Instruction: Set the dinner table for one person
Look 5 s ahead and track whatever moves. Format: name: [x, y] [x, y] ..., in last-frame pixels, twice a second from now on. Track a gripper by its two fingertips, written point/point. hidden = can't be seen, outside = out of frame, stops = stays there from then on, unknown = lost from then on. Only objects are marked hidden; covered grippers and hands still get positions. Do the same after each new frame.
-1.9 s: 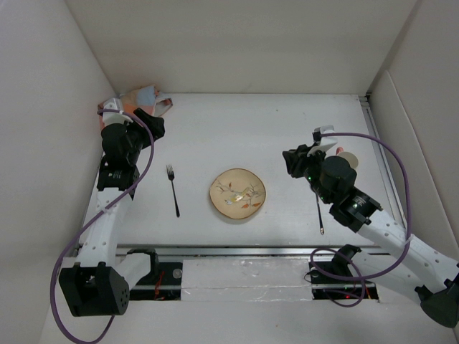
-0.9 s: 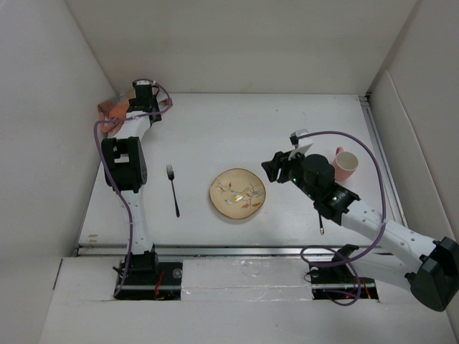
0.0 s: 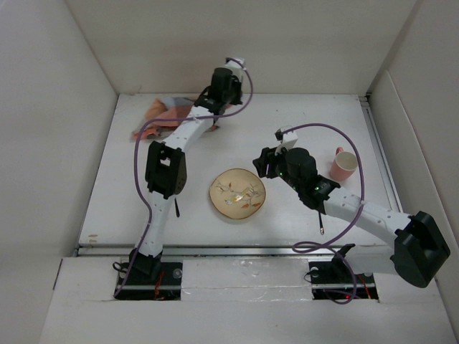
checkered cloth placemat: [181, 117] [232, 120] [232, 120] [232, 120] [232, 120] [232, 120] [227, 117] [244, 130] [247, 131] stops
robot's left gripper: [238, 93]/[241, 93] [244, 114]/[266, 117] [174, 105]/[182, 95] [187, 117]/[194, 105] [189, 116]/[194, 106] [192, 110]/[194, 107] [192, 86]/[193, 85] [191, 106]/[202, 96] [214, 123]/[221, 113] [215, 114]/[220, 106] [210, 120]/[216, 111]
robot's right gripper: [253, 160]/[265, 156] [275, 150]/[280, 150] [276, 145]/[287, 146] [269, 140]/[283, 145] [268, 132]/[281, 139] [270, 127]/[277, 132] [274, 111]/[274, 111] [290, 128]/[290, 128] [292, 126]/[292, 126] [291, 126]/[291, 126] [290, 122]/[290, 122]

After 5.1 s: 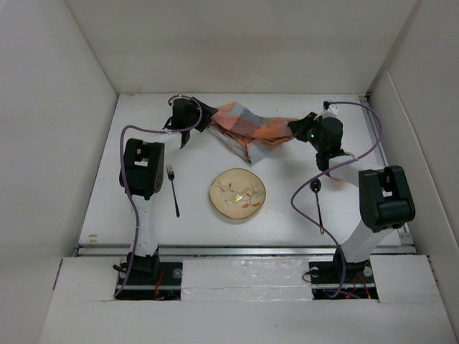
checkered cloth placemat: [248, 130] [248, 130] [248, 130] [250, 112] [246, 81] [237, 109] [236, 97] [236, 117] [236, 131] [237, 137] [237, 138]
robot's left gripper: [211, 119]/[217, 110] [216, 116]/[220, 109] [216, 113]/[218, 110] [206, 87]/[207, 86] [176, 16]/[178, 15] [186, 60]/[188, 59] [181, 59]/[182, 58] [192, 141]/[193, 140] [189, 157]/[195, 151] [189, 143]/[195, 137] [216, 153]/[224, 149]
robot's right gripper: [290, 123]/[290, 123] [290, 122]/[290, 122] [290, 119]/[290, 119] [297, 89]/[297, 89] [318, 48]/[318, 48] [281, 69]/[281, 69] [285, 63]/[285, 63] [275, 144]/[275, 144] [282, 153]/[282, 153] [291, 149]/[300, 150] [272, 182]/[277, 181]

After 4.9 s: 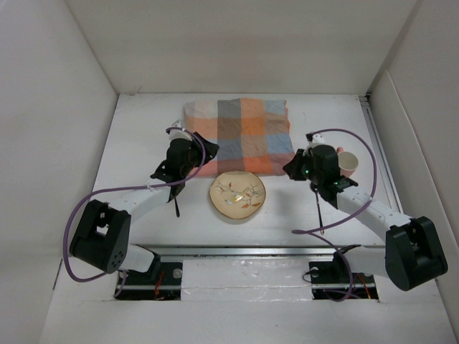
beige bird-pattern plate: [237, 193] [236, 194] [232, 203] [240, 211] stops
robot's left gripper: [210, 150]/[217, 145] [221, 146]/[229, 142] [222, 148]/[230, 145] [221, 147]/[229, 144] [209, 115]/[216, 109] [201, 132]/[208, 125] [200, 135]/[206, 128] [197, 136]/[204, 129] [193, 148]/[199, 141] [194, 132]/[197, 129] [194, 139]/[200, 139]
robot's right gripper: [282, 168]/[282, 168] [257, 198]/[264, 197] [256, 208]/[257, 208] [262, 199]/[273, 198] [286, 155]/[299, 157] [291, 164]/[294, 165] [289, 167]/[304, 171] [290, 170]/[291, 170] [293, 173]/[297, 176] [279, 170]/[279, 170] [260, 203]/[269, 201]

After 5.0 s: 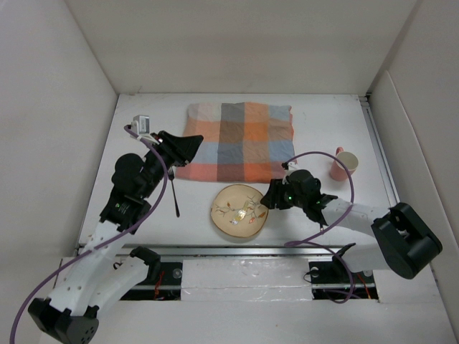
beige bird-pattern plate: [240, 211] [237, 210] [228, 168] [226, 140] [231, 139] stops
dark metal fork: [174, 191] [174, 191] [174, 191] [174, 191] [174, 191] [174, 191] [174, 191] [174, 191] [174, 191] [173, 189] [187, 155]
robot's left gripper: [196, 136]/[201, 136] [179, 154]/[188, 155] [175, 156]/[185, 157] [174, 157]/[184, 158] [174, 156]/[184, 157] [172, 156]/[183, 155] [176, 157]/[179, 157] [164, 177]/[171, 175] [171, 190]/[177, 188] [169, 184]/[171, 183] [182, 135]/[184, 135]
robot's right gripper: [260, 202]/[270, 200] [254, 202]/[254, 202] [244, 144]/[244, 144] [247, 137]/[247, 137] [250, 133]/[250, 133] [252, 134]/[252, 134] [252, 125]/[263, 129] [277, 142]/[277, 142] [286, 134]/[287, 134] [308, 122]/[309, 122] [302, 128]/[303, 128]

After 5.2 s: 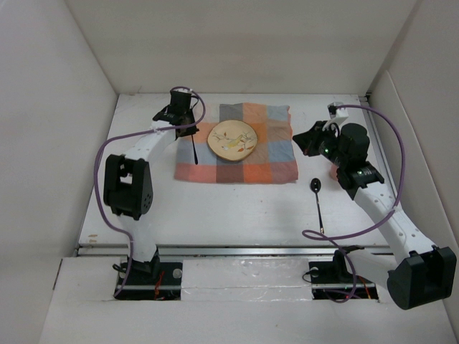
dark metal spoon: [318, 205] [318, 205] [318, 205] [318, 205] [318, 205] [317, 206] [314, 208] [308, 211] [310, 205] [304, 176] [272, 139]
pink mug: [344, 165] [344, 165] [344, 165] [344, 165] [344, 165] [343, 165] [341, 165] [332, 168] [329, 173] [334, 176] [336, 174]
robot's left gripper: [191, 131]/[193, 131] [197, 133]/[199, 133] [194, 138]/[201, 138] [190, 114]/[206, 111] [192, 155]/[197, 158] [171, 169]/[178, 174] [169, 170]/[177, 174] [162, 170]/[170, 174] [161, 171]/[169, 174] [167, 171]/[175, 174] [171, 171]/[180, 174]
robot's right gripper: [293, 136]/[293, 136] [283, 145]/[283, 145] [281, 147]/[284, 146] [302, 184]/[312, 186] [316, 201]/[324, 207] [316, 194]/[319, 196] [311, 199]/[314, 201] [307, 208]/[307, 208] [314, 202]/[314, 202] [317, 174]/[317, 174] [271, 133]/[271, 133]

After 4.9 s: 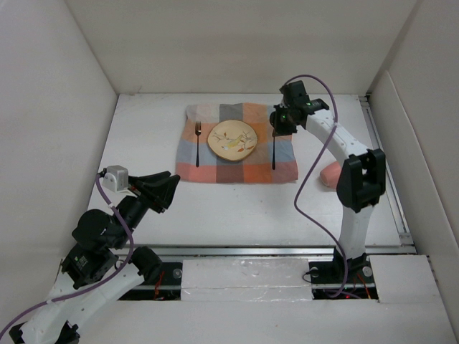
dark metal spoon: [274, 140] [265, 138] [263, 142] stops
pink mug: [336, 174] hidden [337, 174] [337, 174] [337, 174] [337, 175] [336, 176] [333, 169] [311, 124] [281, 118] [282, 115]
robot's left gripper: [171, 171]/[179, 174] [174, 170]/[182, 173] [175, 169]/[184, 172] [176, 170]/[185, 173] [174, 170]/[183, 173] [174, 170]/[183, 173] [175, 170]/[183, 173] [175, 170]/[183, 173] [175, 170]/[184, 173] [179, 170]/[188, 173] [181, 169]/[190, 172]
robot's right gripper: [275, 135]/[275, 135] [265, 134]/[265, 134] [262, 137]/[265, 138] [286, 119]/[291, 120] [349, 147]/[360, 158] [349, 155]/[359, 166] [340, 162]/[343, 167] [340, 158]/[340, 158] [300, 107]/[300, 107] [272, 107]/[272, 107] [276, 104]/[276, 104]

